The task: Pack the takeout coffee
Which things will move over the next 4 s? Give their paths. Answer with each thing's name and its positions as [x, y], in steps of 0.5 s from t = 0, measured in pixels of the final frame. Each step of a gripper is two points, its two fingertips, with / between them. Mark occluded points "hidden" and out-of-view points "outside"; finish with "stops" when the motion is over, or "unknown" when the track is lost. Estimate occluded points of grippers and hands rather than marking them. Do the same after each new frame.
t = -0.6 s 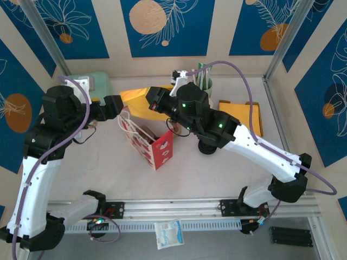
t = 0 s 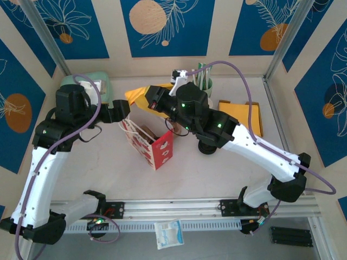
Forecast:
yellow napkin: [149, 100] [144, 107] [140, 114] [144, 118] [145, 121] stops
robot's left gripper: [108, 104]/[127, 104] [103, 102]/[124, 101] [102, 102]/[123, 101] [102, 102]/[124, 100] [102, 99]/[124, 97] [88, 92]/[112, 89] [82, 108]/[104, 103] [89, 124]/[110, 122] [98, 128]/[117, 127]
robot's right gripper: [148, 89]/[148, 89] [129, 100]/[130, 100] [130, 102]/[131, 102] [131, 98]/[140, 102] [130, 98]/[143, 103] [179, 90]/[195, 95] [223, 108]/[242, 114] [233, 122]/[252, 128] [222, 123]/[240, 124]

